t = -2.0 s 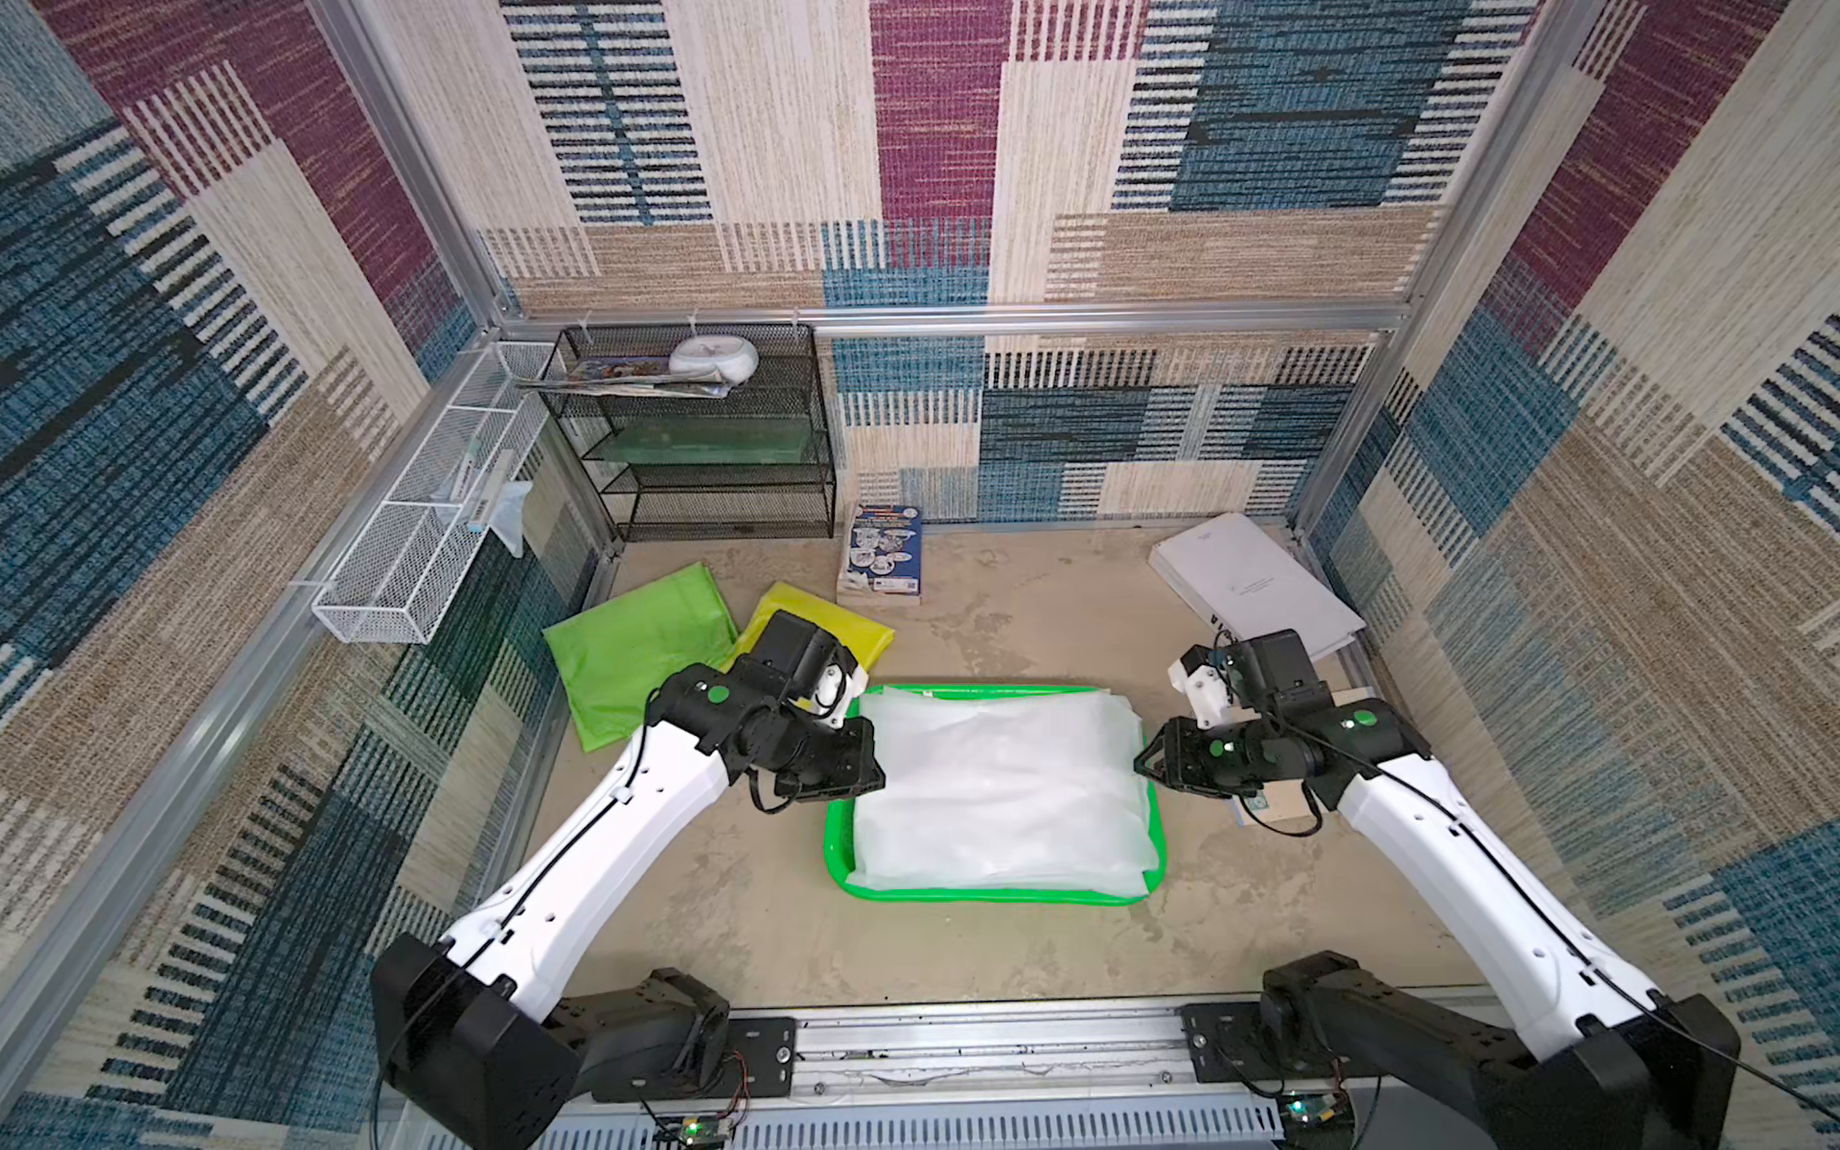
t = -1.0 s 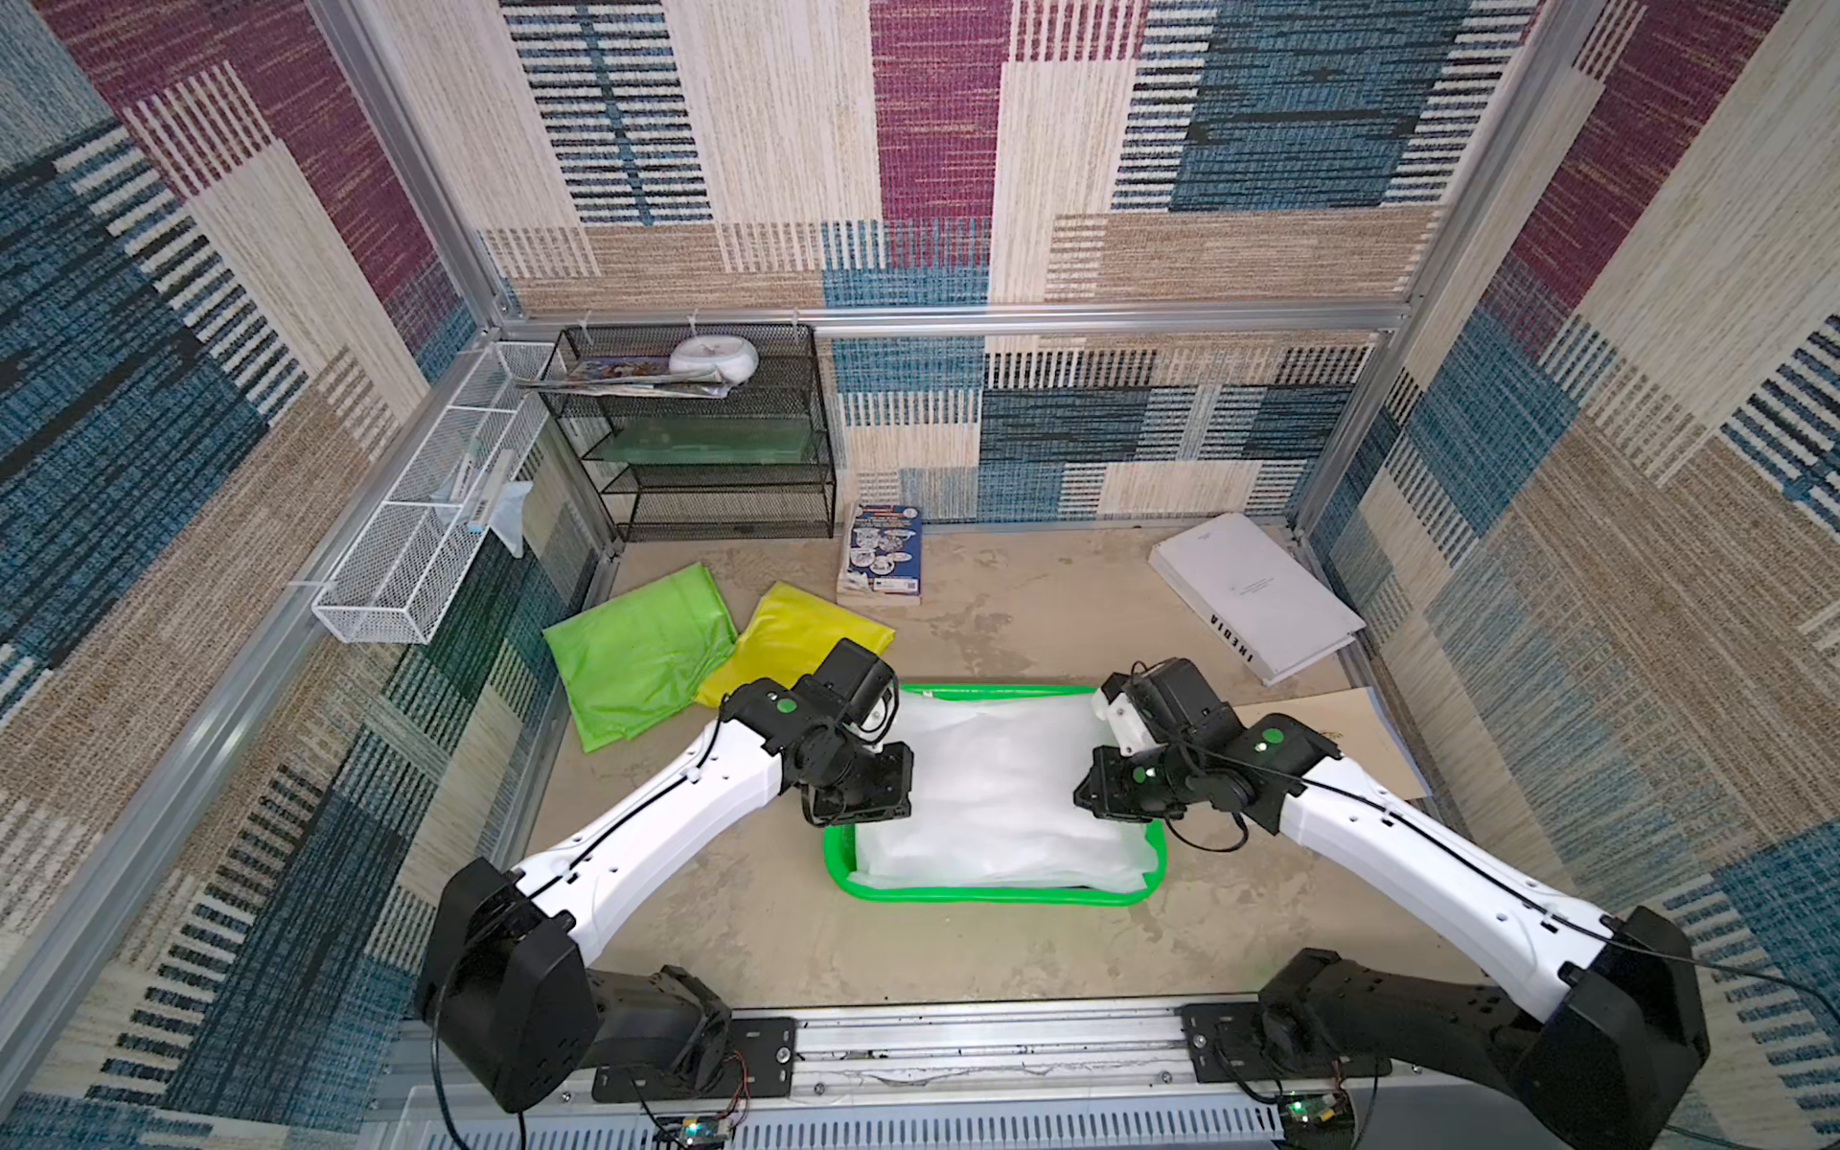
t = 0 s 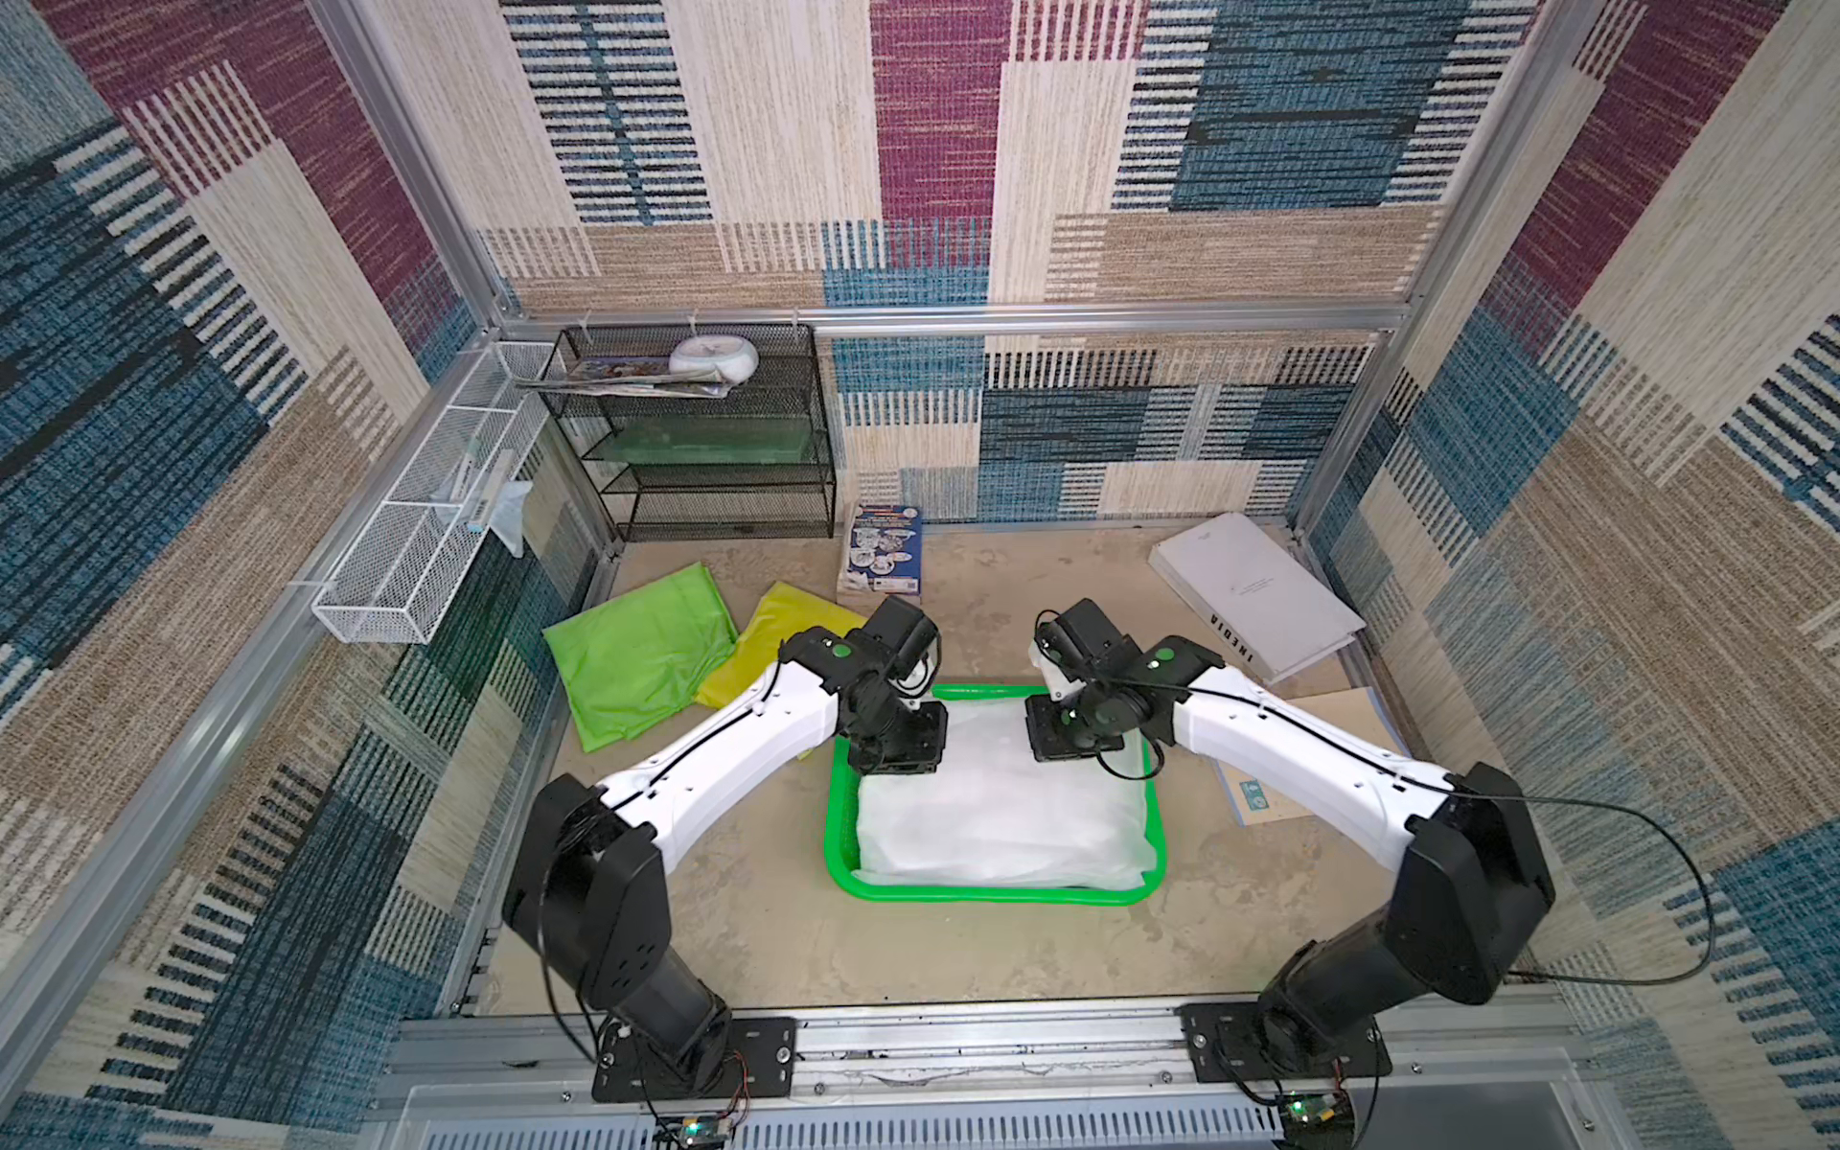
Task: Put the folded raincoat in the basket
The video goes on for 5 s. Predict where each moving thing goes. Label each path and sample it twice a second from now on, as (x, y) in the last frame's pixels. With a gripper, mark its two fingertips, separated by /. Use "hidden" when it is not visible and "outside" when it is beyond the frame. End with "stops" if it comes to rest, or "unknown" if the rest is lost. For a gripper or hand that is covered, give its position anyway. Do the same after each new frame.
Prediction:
green plastic basket: (995, 791) (995, 791) (995, 791) (995, 791) (995, 791) (995, 791) (995, 791) (995, 791) (1021, 788) (1090, 779) (1090, 779)
white folded raincoat: (1000, 793) (1000, 793) (1000, 794) (1000, 796) (1000, 796) (1000, 796) (1000, 795) (1000, 793) (1026, 788) (1093, 779) (1093, 779)
robot's left gripper: (931, 768)/(933, 768) (908, 745)/(910, 745) (930, 740)/(931, 740) (961, 800)/(963, 800) (943, 785)/(944, 785) (955, 782)/(956, 782) (903, 777)/(933, 774) (821, 802)/(865, 797) (859, 824)/(883, 821) (881, 756)/(918, 748) (767, 745)/(797, 724)
robot's right gripper: (1035, 743)/(1041, 742) (1069, 726)/(1075, 727) (1081, 718)/(1087, 719) (1090, 747)/(1096, 747) (1088, 718)/(1096, 719) (1081, 799)/(1092, 799) (1084, 836)/(1093, 836) (1062, 761)/(1092, 761) (1060, 769)/(1090, 768) (1075, 750)/(1106, 750) (1072, 749)/(1100, 750)

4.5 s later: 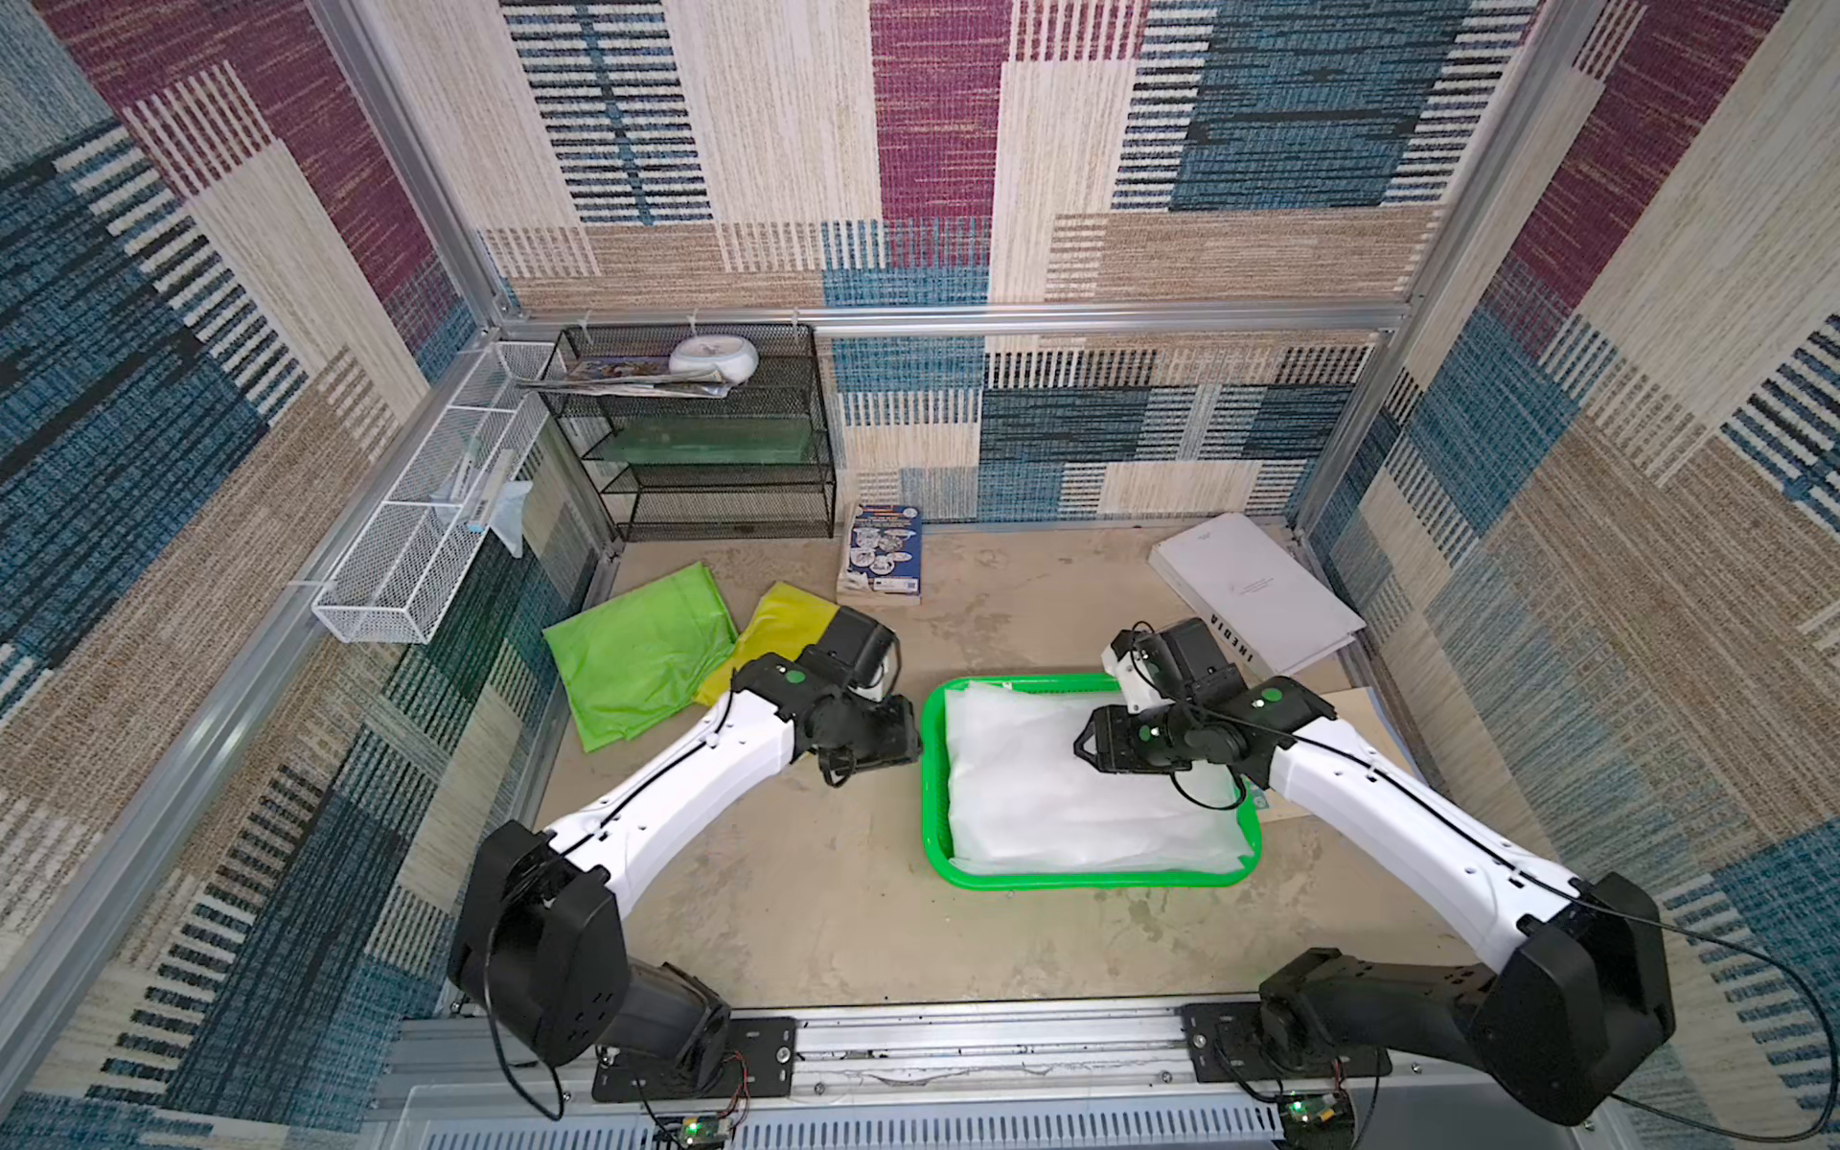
green plastic basket: (1090, 779) (1090, 779) (1090, 779) (1090, 779) (1090, 779) (1090, 779) (1090, 779) (1090, 779) (1088, 771) (1064, 652) (1061, 644)
white folded raincoat: (1093, 779) (1093, 779) (1093, 779) (1093, 779) (1093, 779) (1093, 779) (1093, 779) (1093, 779) (1091, 771) (1066, 652) (1064, 644)
yellow folded raincoat: (794, 664) (817, 680) (840, 696) (883, 716) (883, 717) (869, 730) (819, 759) stops
robot's left gripper: (881, 756)/(918, 748) (767, 745)/(797, 724) (797, 733)/(797, 733) (808, 714)/(852, 687) (800, 691)/(842, 676) (805, 759)/(807, 758) (768, 805)/(811, 762) (808, 735)/(839, 712) (800, 752)/(835, 731) (795, 737)/(835, 713) (780, 670)/(824, 650)
robot's right gripper: (1075, 750)/(1106, 750) (1072, 749)/(1100, 750) (1069, 754)/(1093, 755) (1066, 751)/(1090, 753) (1071, 759)/(1096, 761) (1075, 773)/(1099, 775) (1067, 767)/(1089, 770) (1088, 766)/(1116, 767) (1064, 696)/(1088, 698) (1033, 570)/(1055, 573) (1023, 765)/(1057, 767)

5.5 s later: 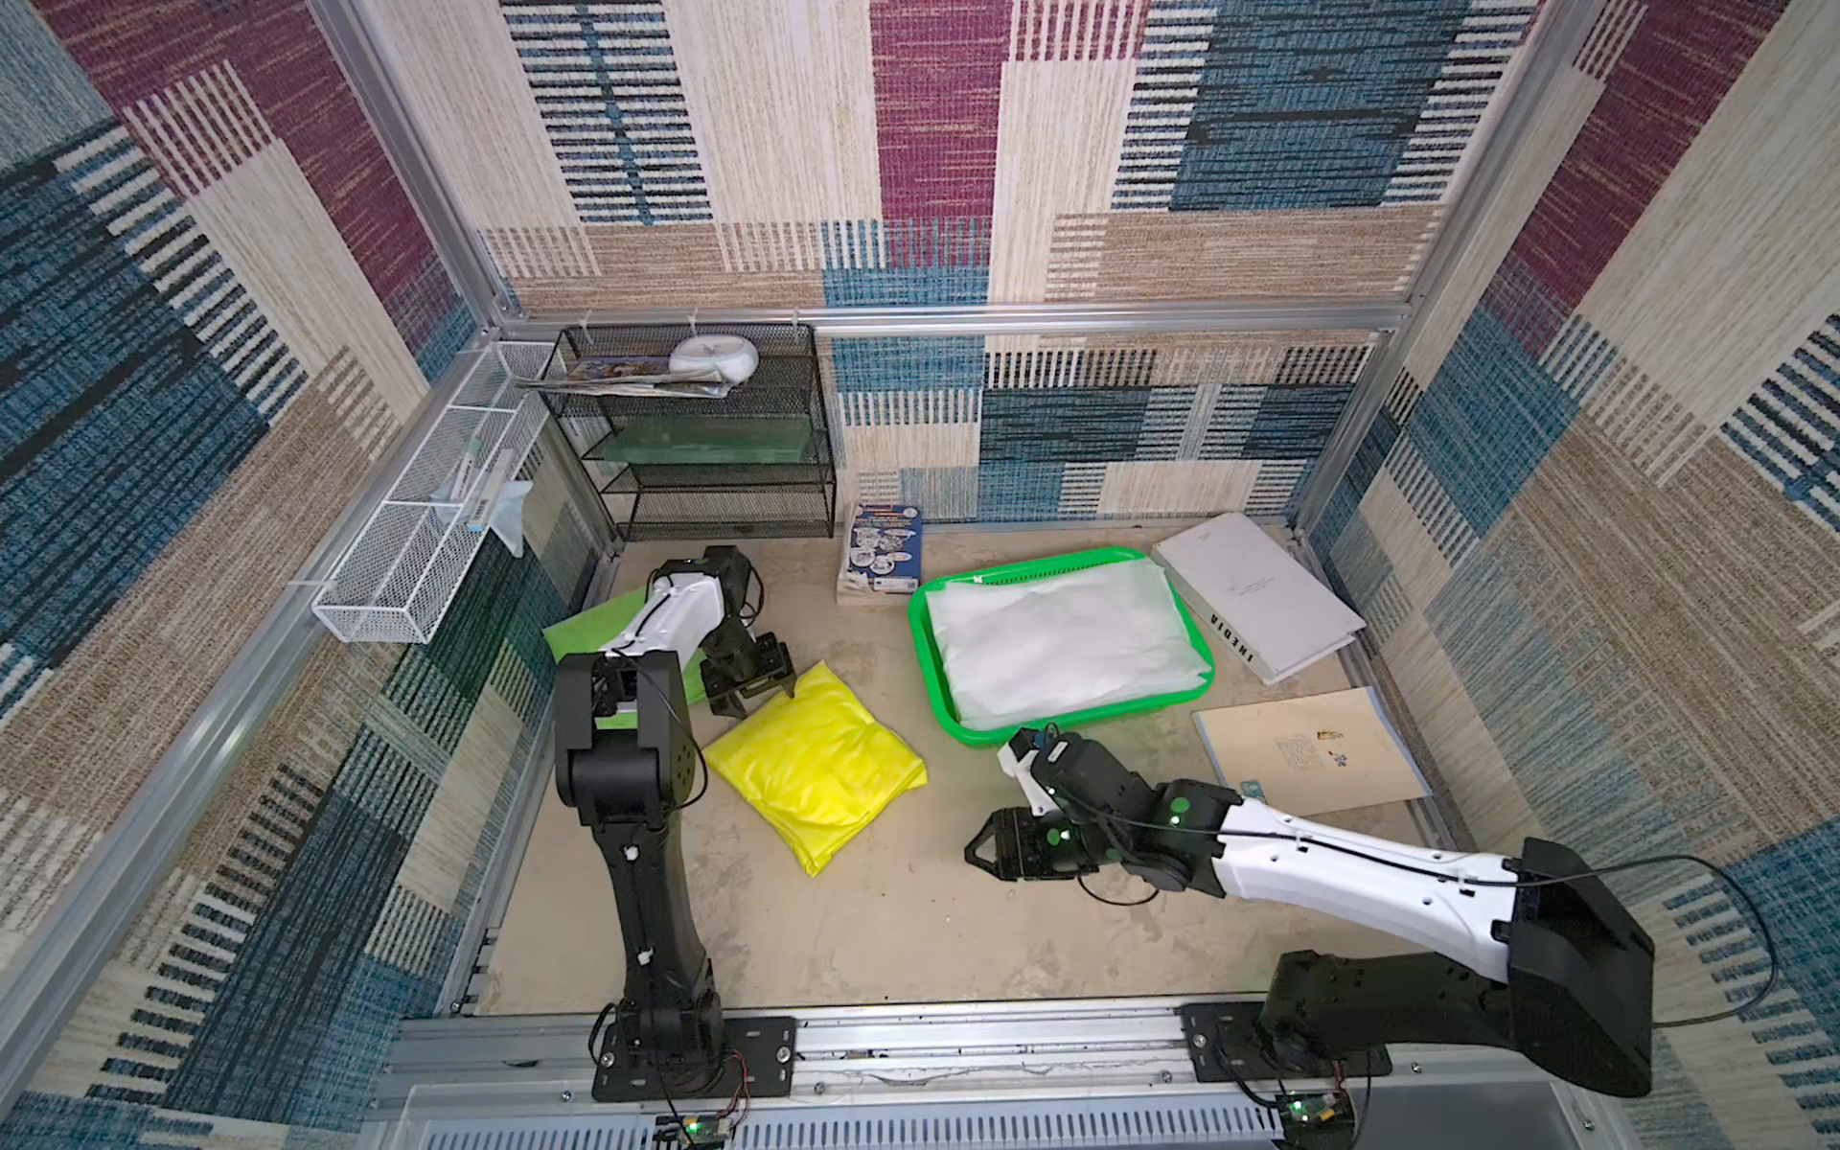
yellow folded raincoat: (816, 765) (845, 841) (851, 857) (844, 854) (886, 853) (960, 858) (972, 860) (970, 859) (955, 845) (916, 761) (1015, 652)
robot's left gripper: (748, 716)/(792, 696) (750, 844)/(799, 813) (771, 829)/(810, 802) (770, 826)/(810, 799) (781, 827)/(822, 799) (825, 875)/(873, 856) (863, 876)/(897, 862) (879, 865)/(897, 858) (870, 851)/(873, 850) (806, 809)/(809, 807) (937, 652)/(940, 651)
robot's right gripper: (968, 853)/(1001, 853) (950, 845)/(988, 846) (943, 864)/(974, 867) (922, 861)/(936, 864) (962, 844)/(964, 844) (1055, 857)/(1057, 856) (1056, 866)/(1058, 866) (1056, 867)/(1058, 867) (1041, 867)/(1043, 866) (980, 784)/(982, 784) (1083, 594)/(1084, 594)

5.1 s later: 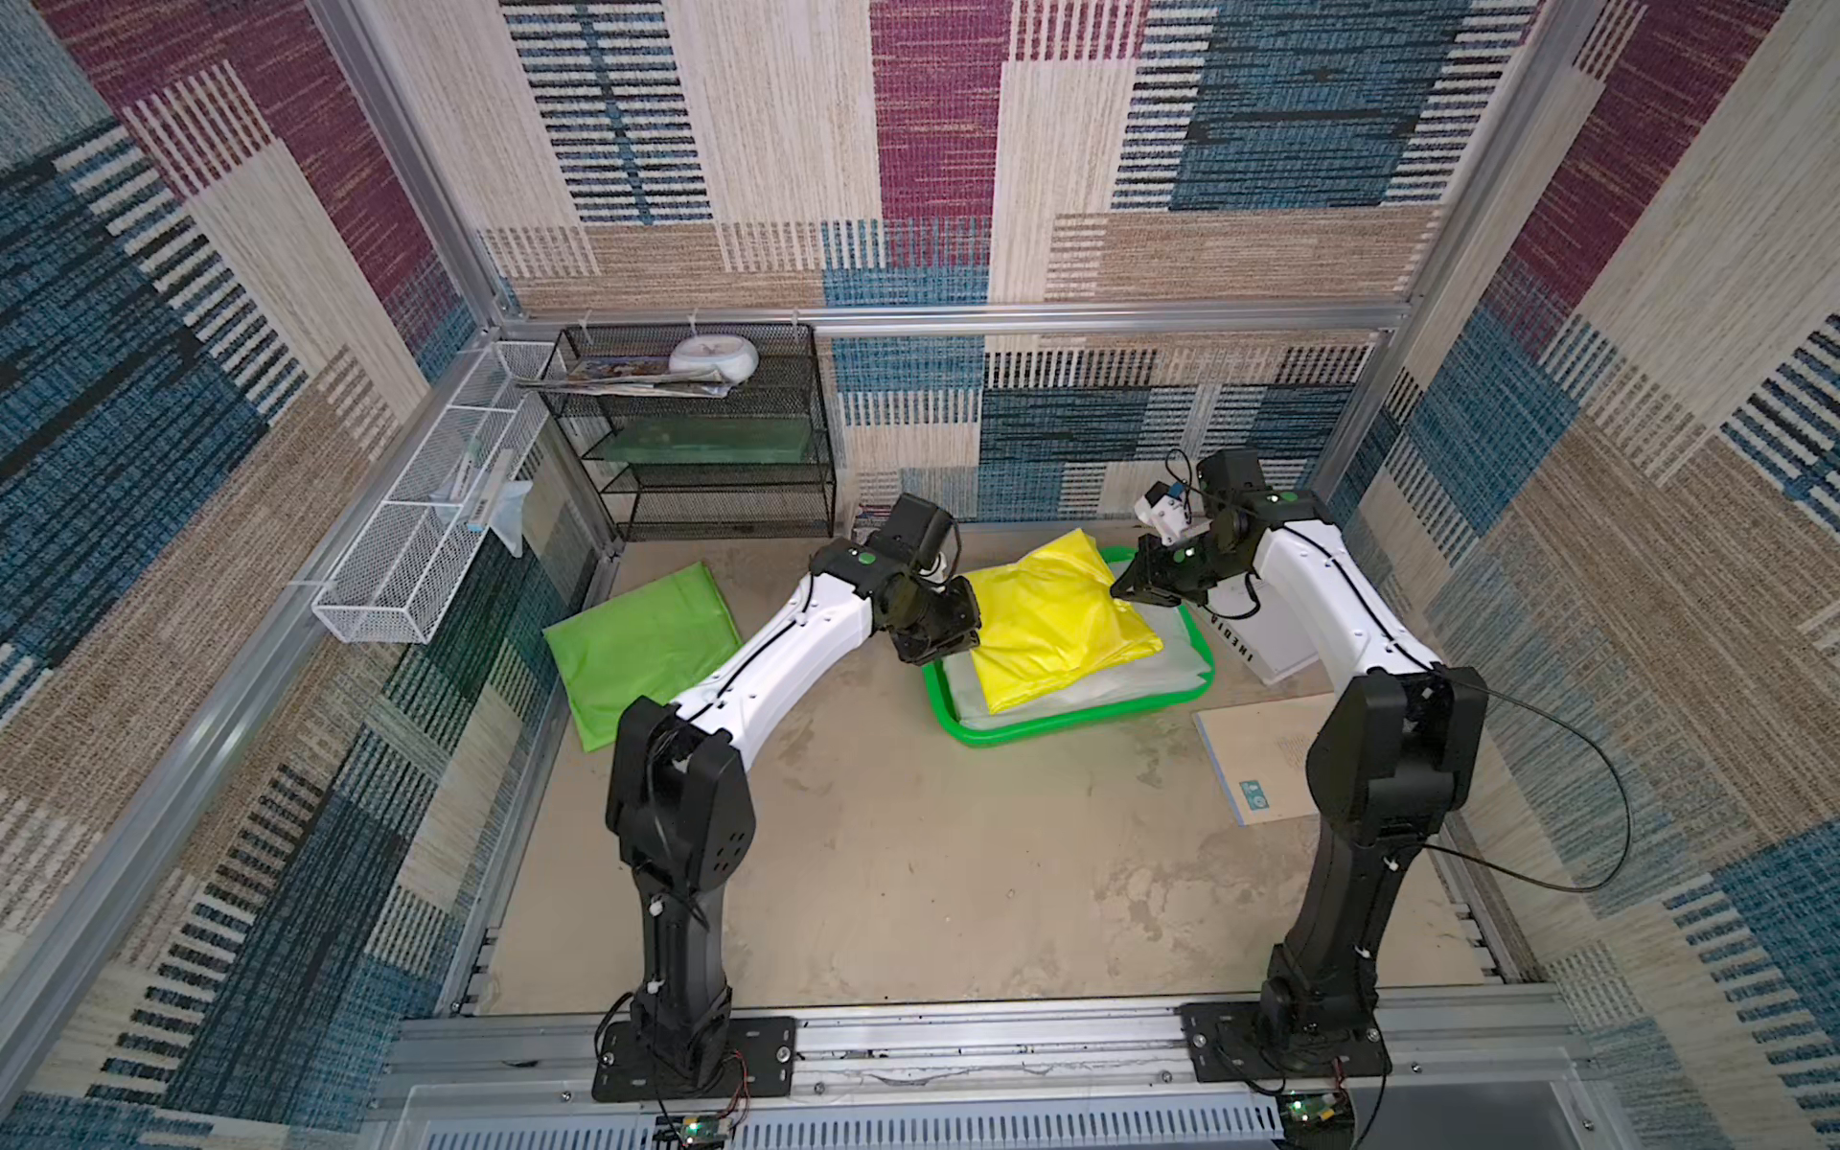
robot's left gripper: (976, 643)/(979, 642) (1014, 657)/(1016, 656) (996, 653)/(1006, 650) (1004, 630)/(1009, 629) (1040, 671)/(1042, 670) (1035, 672)/(1036, 672) (1037, 683)/(1038, 683) (1021, 693)/(1023, 693) (1011, 682)/(1018, 681) (976, 682)/(988, 679) (928, 697)/(940, 694)
robot's right gripper: (1111, 593)/(1112, 593) (1144, 611)/(1145, 612) (1134, 626)/(1140, 629) (1131, 572)/(1137, 576) (1100, 575)/(1101, 576) (1124, 558)/(1126, 559) (1122, 669)/(1124, 670) (1167, 668)/(1170, 669) (1155, 664)/(1159, 666) (1193, 607)/(1232, 623) (1165, 639)/(1181, 646)

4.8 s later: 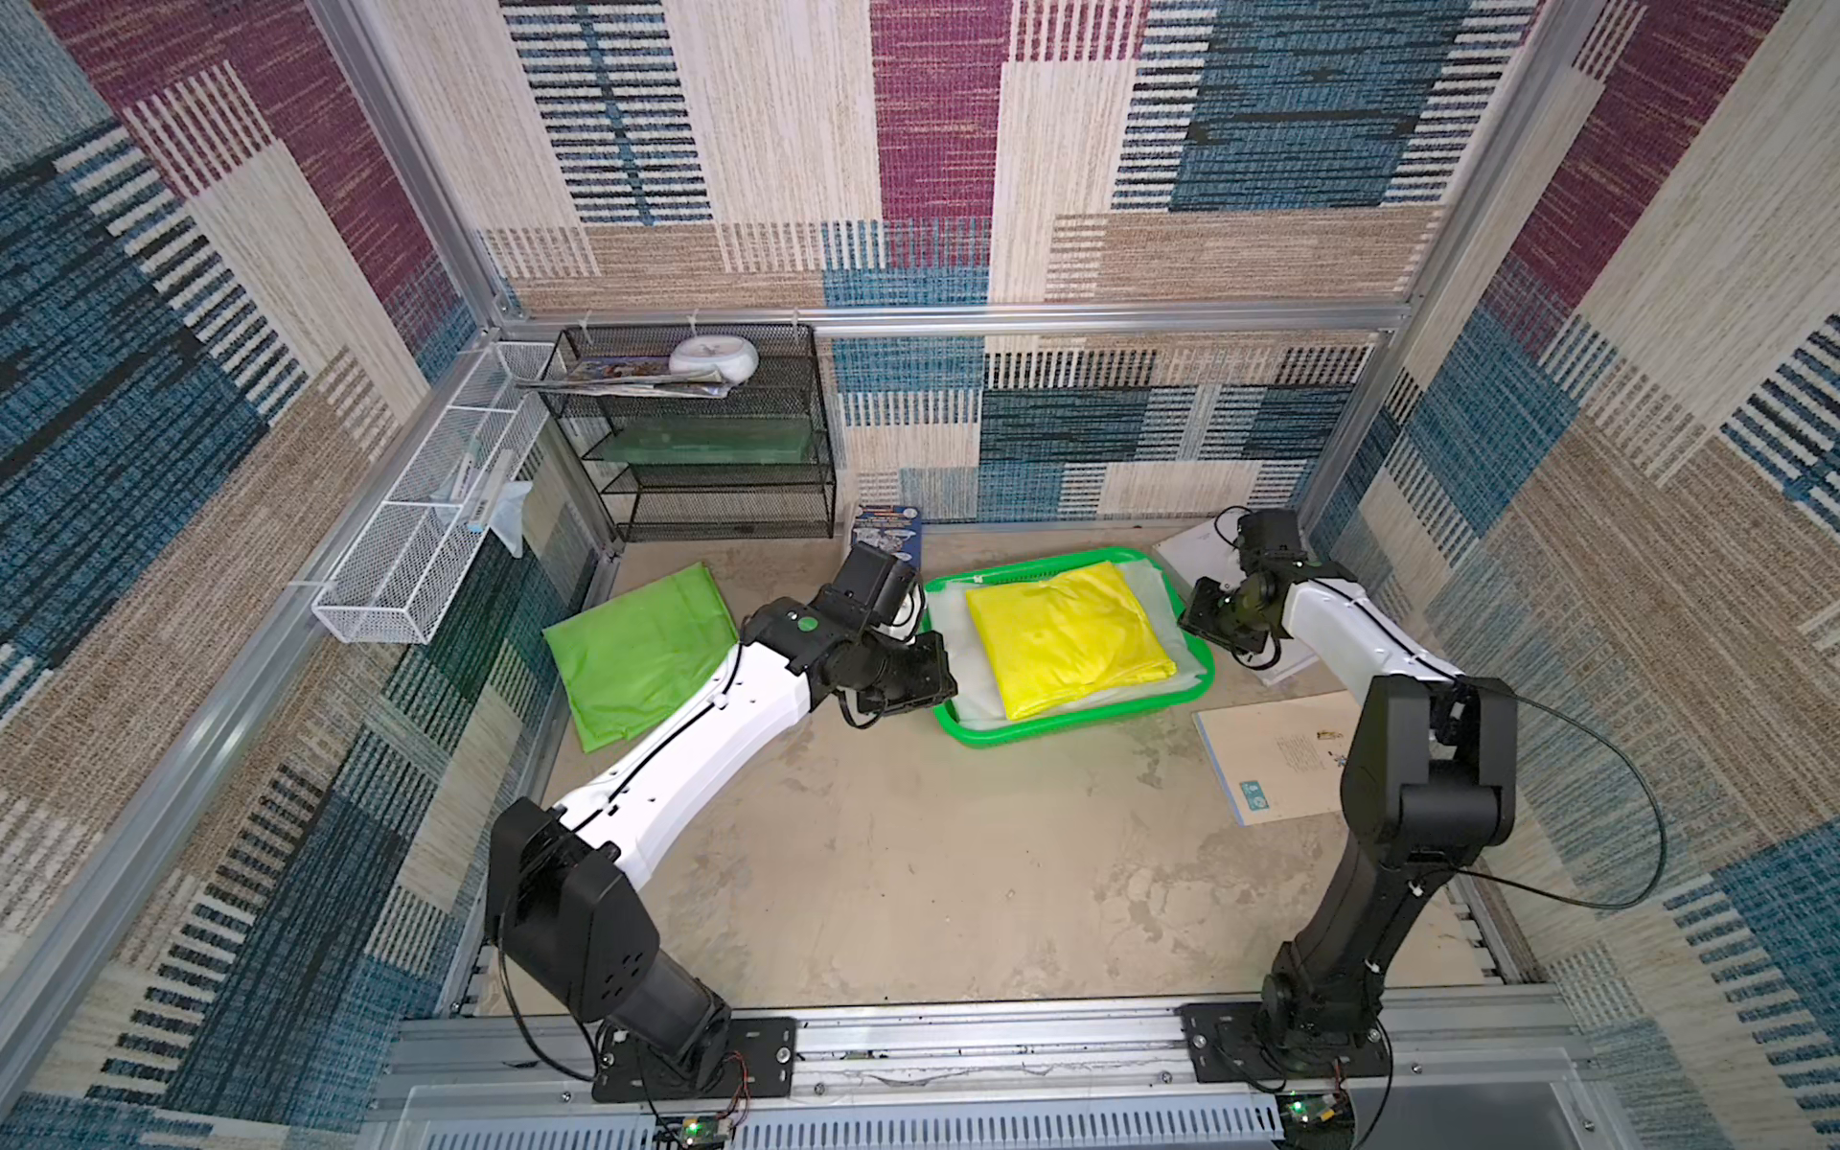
green plastic basket: (1061, 644) (1039, 624) (1028, 620) (1016, 630) stops
white folded raincoat: (1064, 644) (1042, 624) (1031, 620) (1018, 630) stops
yellow folded raincoat: (1070, 638) (1048, 619) (1038, 614) (1026, 624) stops
green folded raincoat: (647, 653) (647, 653) (647, 653) (647, 653) (647, 653) (647, 653) (647, 658) (733, 720) (794, 765) (798, 772) (813, 794)
robot's left gripper: (945, 693)/(957, 690) (908, 708)/(920, 705) (866, 709)/(877, 704) (853, 716)/(864, 712) (784, 713)/(798, 706) (721, 637)/(739, 627) (716, 658)/(735, 649) (801, 753)/(824, 743) (747, 749)/(780, 732) (754, 830)/(787, 812) (830, 820)/(866, 799)
robot's right gripper: (1181, 622)/(1207, 633) (1139, 662)/(1151, 668) (1139, 651)/(1157, 656) (1132, 653)/(1138, 655) (1111, 623)/(1147, 633) (1140, 632)/(1174, 645) (1130, 659)/(1163, 669) (1130, 661)/(1163, 670) (1128, 679)/(1160, 687) (1126, 688)/(1157, 696) (1120, 711)/(1150, 719)

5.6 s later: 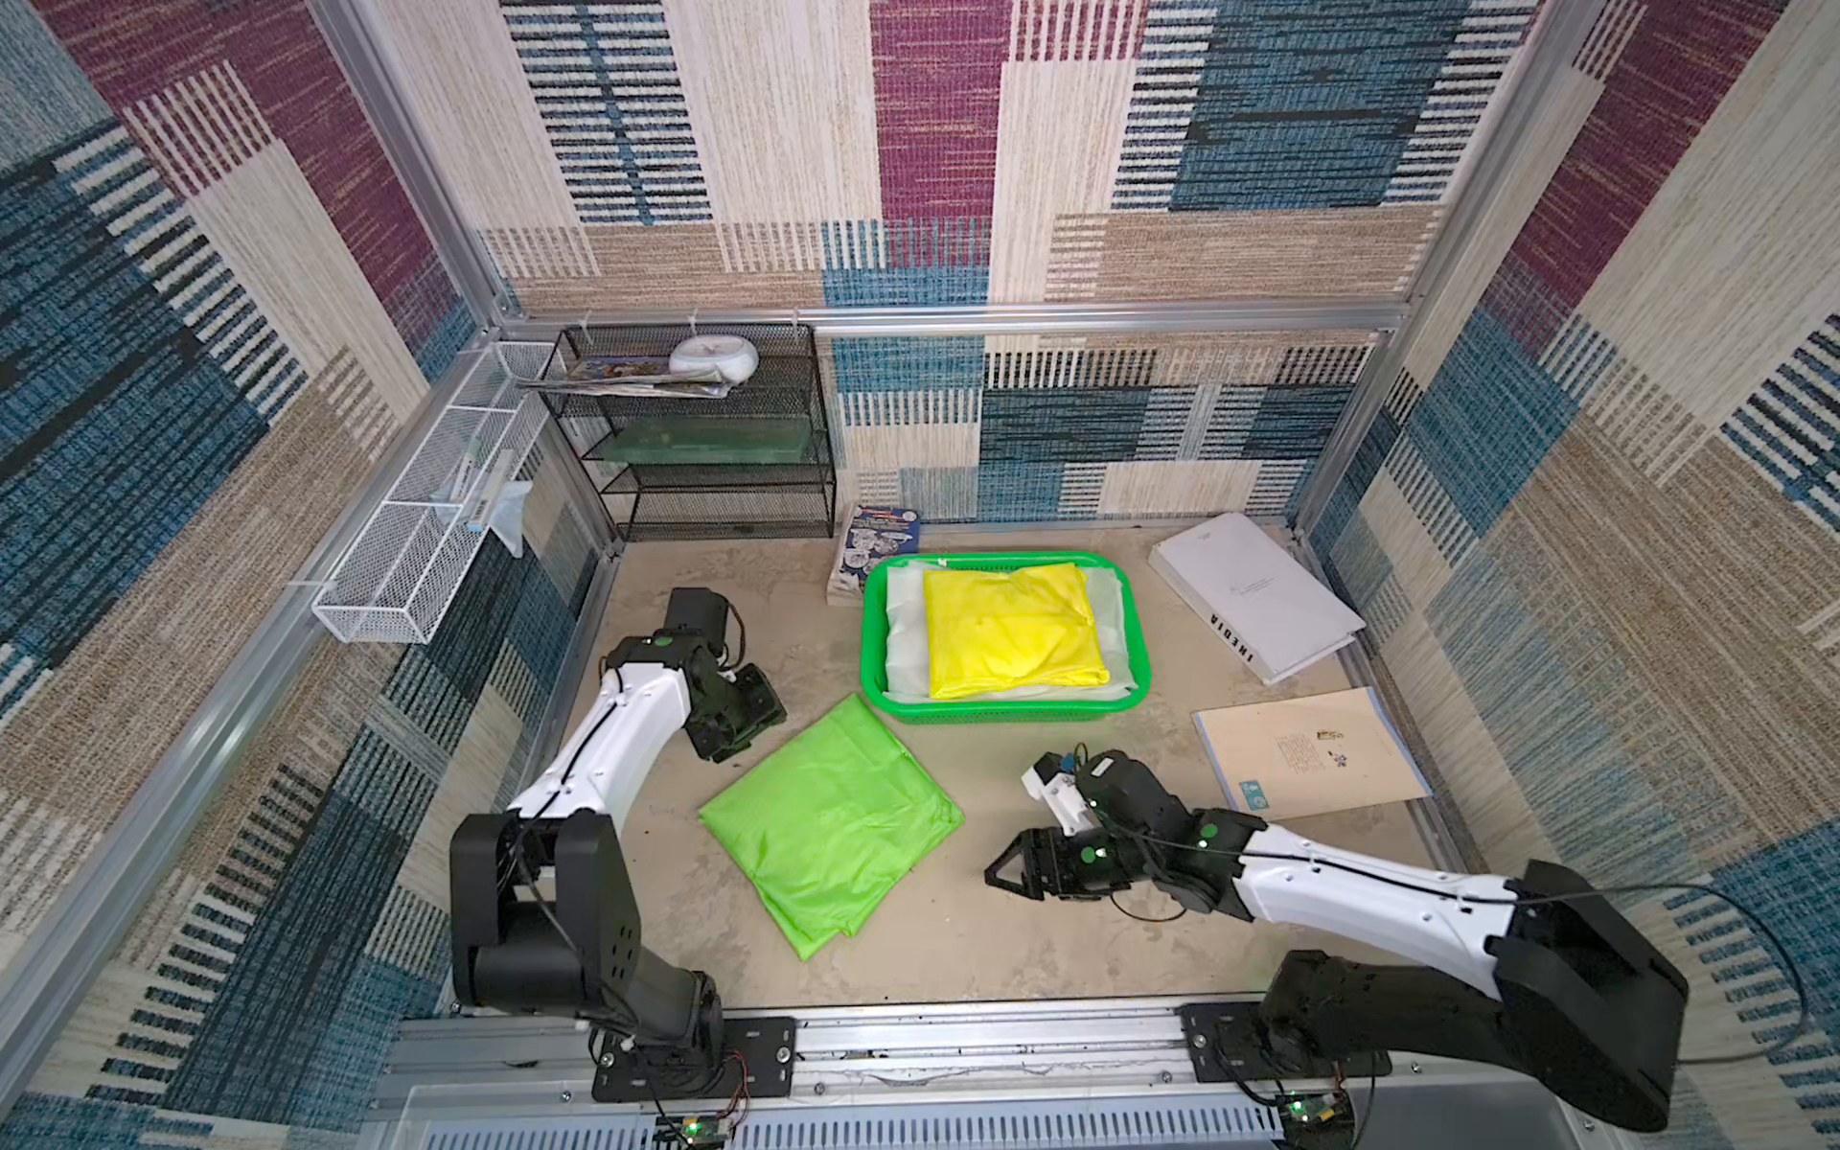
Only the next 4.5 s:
green folded raincoat: (831, 822) (826, 821) (822, 819) (879, 832) (955, 860) (955, 860) (958, 855) (963, 849) stops
robot's left gripper: (751, 742)/(784, 718) (741, 735)/(771, 711) (727, 732)/(760, 708) (730, 761)/(766, 738) (796, 845)/(831, 823) (838, 872)/(871, 853) (848, 905)/(879, 884) (850, 871)/(884, 853) (864, 866)/(894, 851) (874, 857)/(884, 852)
robot's right gripper: (987, 875)/(1023, 877) (925, 855)/(960, 865) (919, 832)/(933, 837) (974, 836)/(975, 836) (1047, 789)/(1077, 790) (1057, 831)/(1079, 838) (1040, 786)/(1047, 788) (1049, 790)/(1077, 795) (1041, 814)/(1056, 819) (1039, 813)/(1054, 818)

